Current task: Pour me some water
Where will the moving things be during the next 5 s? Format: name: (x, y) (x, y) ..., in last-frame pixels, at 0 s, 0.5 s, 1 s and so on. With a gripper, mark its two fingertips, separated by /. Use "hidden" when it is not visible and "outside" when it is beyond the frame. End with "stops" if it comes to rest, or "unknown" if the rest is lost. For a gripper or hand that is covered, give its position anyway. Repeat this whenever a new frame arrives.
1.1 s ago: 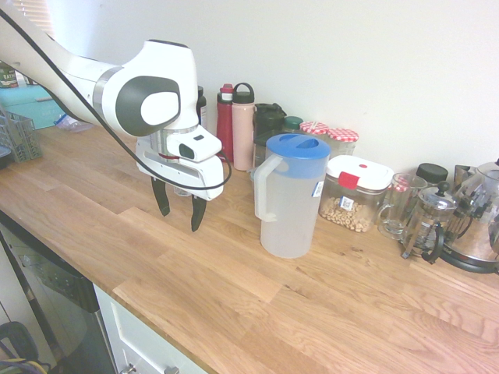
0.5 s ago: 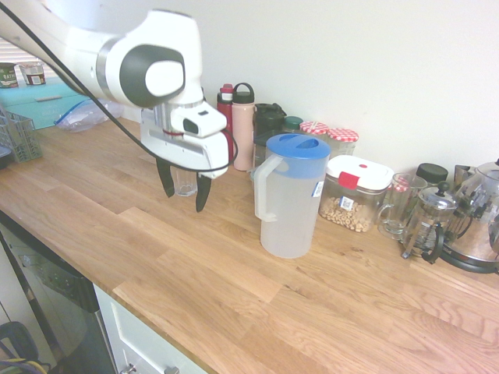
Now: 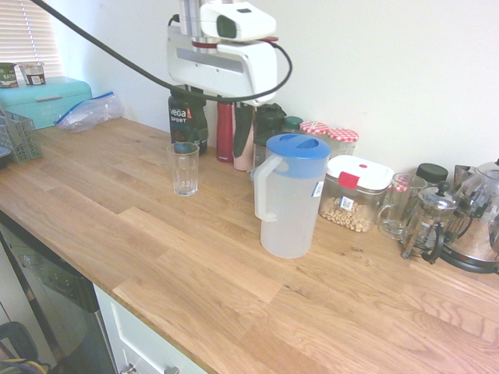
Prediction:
translucent pitcher with blue lid: (292, 195) (292, 195) (291, 194) (289, 191) (287, 189) (288, 188) (285, 185) (252, 164) (216, 159) (204, 159) (209, 163)
gripper: (245, 154)/(212, 139) (278, 189)/(244, 171) (282, 197)/(249, 182) (278, 193)/(254, 182) (270, 189)/(259, 184) (269, 187)/(264, 185) (270, 181)/(265, 180) (239, 154)/(234, 153) (208, 142)/(203, 143) (204, 139)/(200, 141) (210, 134)/(206, 136)

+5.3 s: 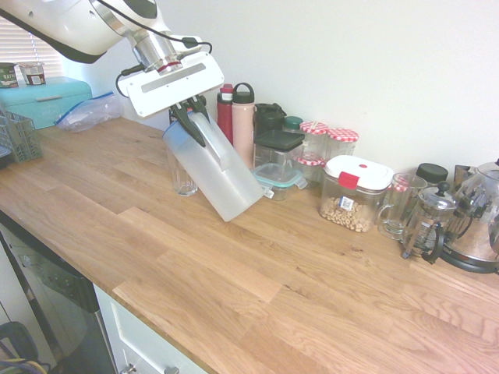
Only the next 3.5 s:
translucent pitcher with blue lid: (212, 164) (219, 159) (217, 156) (213, 155) (230, 149) (264, 164) (292, 186) (285, 201)
gripper: (210, 137)/(206, 139) (214, 129)/(210, 131) (213, 126)/(209, 128) (210, 130)/(206, 132) (222, 128)/(217, 130) (258, 149)/(252, 149) (278, 190)/(273, 188) (265, 198)/(260, 196)

